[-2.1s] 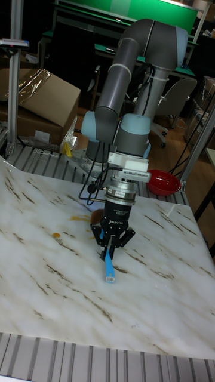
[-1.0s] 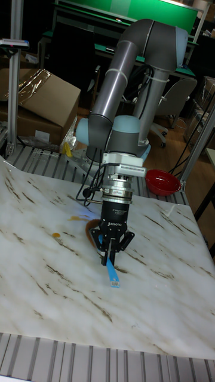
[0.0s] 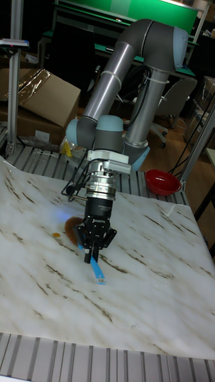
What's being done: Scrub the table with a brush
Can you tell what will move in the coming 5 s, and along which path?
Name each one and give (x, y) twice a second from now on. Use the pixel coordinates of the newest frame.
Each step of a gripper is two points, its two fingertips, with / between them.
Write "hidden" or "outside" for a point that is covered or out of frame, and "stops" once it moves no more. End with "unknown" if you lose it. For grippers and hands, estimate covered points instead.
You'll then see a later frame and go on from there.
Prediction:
blue-handled brush with brown bristles: (84, 248) (70, 248) (70, 251) (72, 250) (77, 244) (81, 238) (85, 234) (83, 232) (68, 230) (66, 232) (64, 233)
black two-finger gripper: (87, 263)/(95, 262) (76, 263)/(84, 261) (76, 267)/(84, 265) (77, 267)/(85, 266) (79, 262)/(87, 261) (81, 257)/(89, 257) (82, 253)/(90, 253) (78, 250)/(85, 251) (64, 248)/(72, 249) (63, 249)/(71, 249) (62, 250)/(71, 250)

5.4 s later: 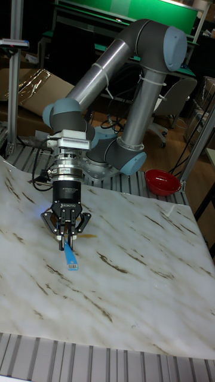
blue-handled brush with brown bristles: (62, 234) (64, 236) (66, 239) (69, 241) (69, 241) (69, 241) (69, 241) (69, 241) (67, 240) (65, 240) (64, 239)
black two-finger gripper: (61, 250)/(70, 250) (62, 251)/(75, 251) (63, 253)/(80, 251) (64, 254)/(85, 252) (60, 254)/(83, 253) (57, 254)/(81, 253) (56, 251)/(79, 251) (55, 243)/(75, 244) (56, 239)/(72, 241) (58, 240)/(69, 241) (59, 240)/(67, 241)

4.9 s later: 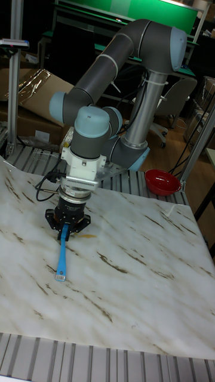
blue-handled brush with brown bristles: (64, 239) (65, 241) (66, 242) (67, 242) (69, 241) (69, 240) stops
black two-finger gripper: (59, 240)/(67, 241) (60, 241)/(68, 243) (61, 243)/(69, 244) (61, 243)/(72, 244) (60, 243)/(76, 244) (60, 241)/(77, 242) (60, 238)/(77, 240) (60, 240)/(77, 241) (60, 241)/(77, 242) (60, 245)/(78, 246) (61, 250)/(79, 251)

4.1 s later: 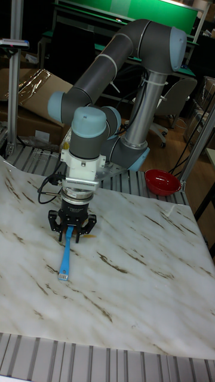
black two-finger gripper: (60, 241)/(77, 243) (60, 246)/(78, 247) (61, 251)/(80, 252) (65, 247)/(82, 247) (69, 239)/(85, 240) (72, 234)/(88, 234) (71, 237)/(89, 237) (70, 240)/(90, 240) (68, 244)/(86, 244) (64, 249)/(79, 250) (61, 253)/(73, 254)

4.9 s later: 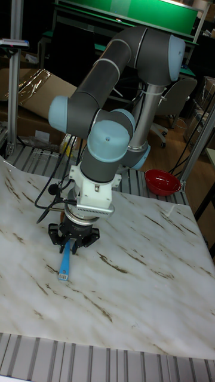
blue-handled brush with brown bristles: (69, 239) (68, 238) (68, 238) (72, 239) (82, 241) (93, 243) (99, 246) (99, 248) (95, 247) (91, 246) (90, 244)
black two-finger gripper: (61, 253)/(74, 254) (61, 255)/(72, 256) (61, 257)/(70, 258) (66, 258)/(75, 259) (78, 260)/(87, 261) (91, 262)/(100, 262) (98, 264)/(107, 264) (98, 265)/(107, 265) (94, 265)/(103, 264) (90, 264)/(99, 264) (88, 263)/(97, 262)

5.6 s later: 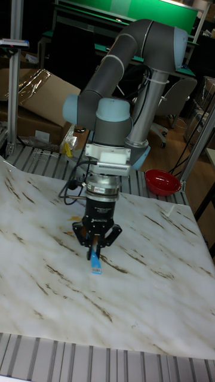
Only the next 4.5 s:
blue-handled brush with brown bristles: (92, 241) (67, 238) (64, 239) (71, 238) (81, 235) (74, 234) (60, 234) (68, 230) (68, 225) (67, 219)
black two-finger gripper: (89, 260)/(98, 259) (67, 255)/(76, 255) (65, 258)/(74, 257) (72, 257)/(81, 256) (79, 255)/(88, 255) (73, 253)/(82, 253) (61, 251)/(71, 250) (67, 248)/(76, 248) (65, 242)/(74, 242) (63, 237)/(72, 237)

